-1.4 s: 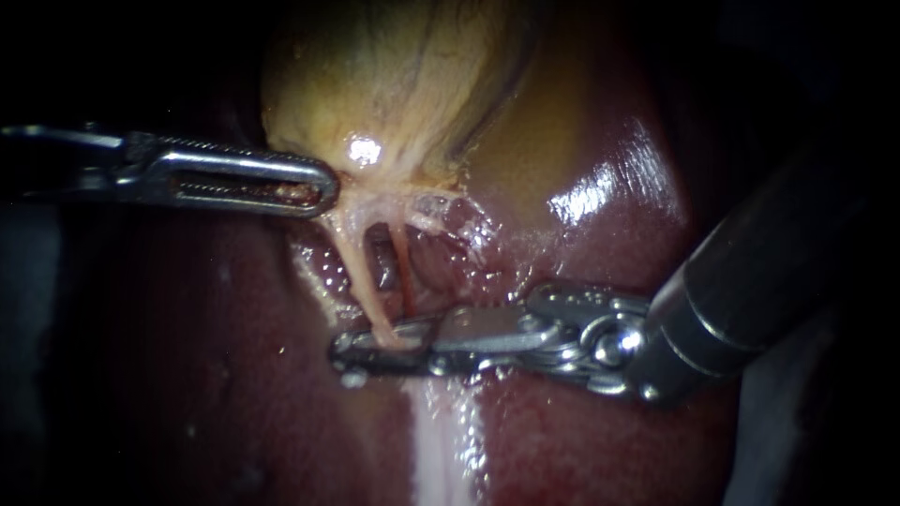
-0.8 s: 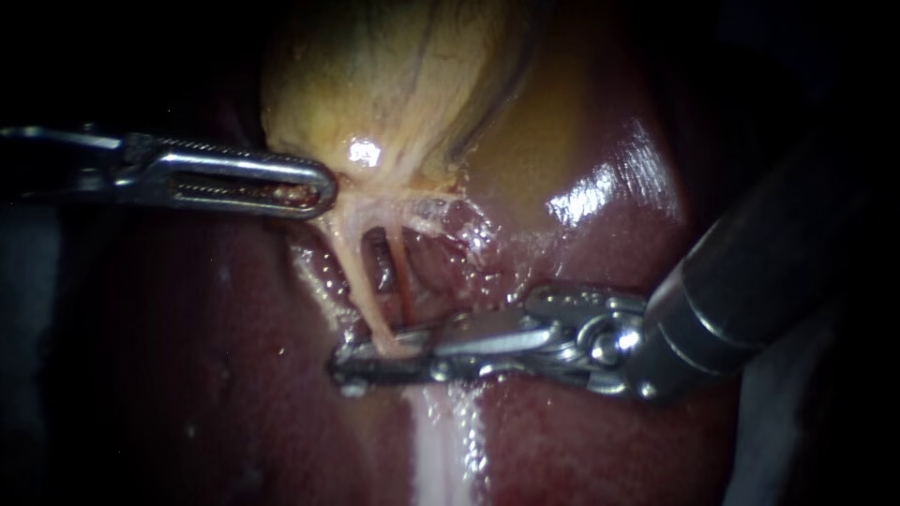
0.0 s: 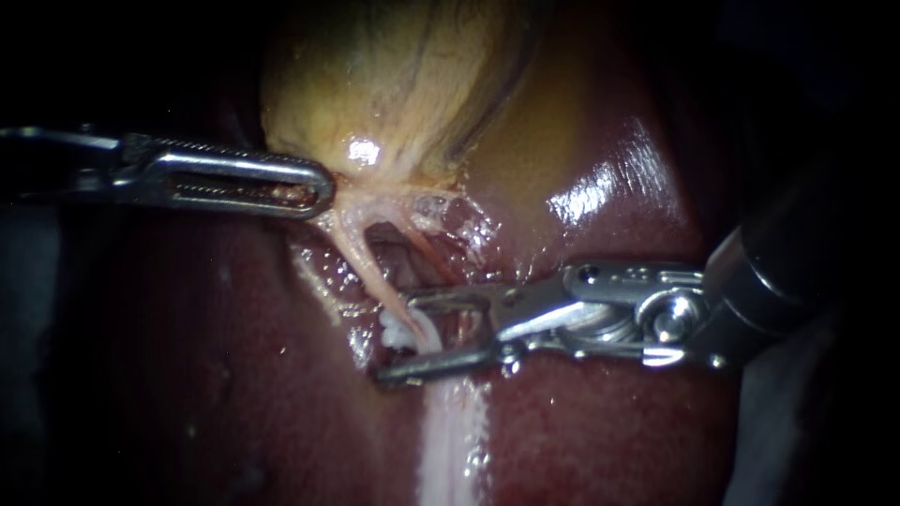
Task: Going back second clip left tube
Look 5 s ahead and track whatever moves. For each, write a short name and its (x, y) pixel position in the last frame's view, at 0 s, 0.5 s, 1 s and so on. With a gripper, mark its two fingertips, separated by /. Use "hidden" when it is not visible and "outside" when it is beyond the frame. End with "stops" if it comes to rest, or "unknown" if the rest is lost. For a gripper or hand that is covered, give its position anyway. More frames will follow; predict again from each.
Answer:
white surgical clip: (409, 330) (397, 341) (385, 351) (379, 351) (380, 345) (383, 343) (384, 345) (385, 346) (389, 350) (399, 357) (406, 363)
pale pink duct tube: (374, 280) (370, 282) (365, 285) (362, 284) (363, 282) (364, 281) (364, 281) (365, 282) (373, 285) (395, 291) (416, 297)
left gripper: (333, 186)/(328, 198) (334, 186)/(328, 198) (335, 186)/(329, 198) (335, 186)/(329, 198) (335, 186)/(329, 198) (334, 186)/(328, 198) (333, 186)/(328, 198) (333, 186)/(328, 198) (345, 188)/(338, 201) (378, 196)/(371, 209) (412, 204)/(405, 216)
right gripper: (409, 302)/(375, 377) (381, 316)/(356, 391) (353, 329)/(336, 405) (341, 329)/(324, 404) (356, 310)/(326, 383) (376, 293)/(343, 367) (403, 274)/(392, 357) (481, 252)/(480, 342) (533, 240)/(536, 334) (540, 242)/(544, 338) (543, 243)/(548, 342)

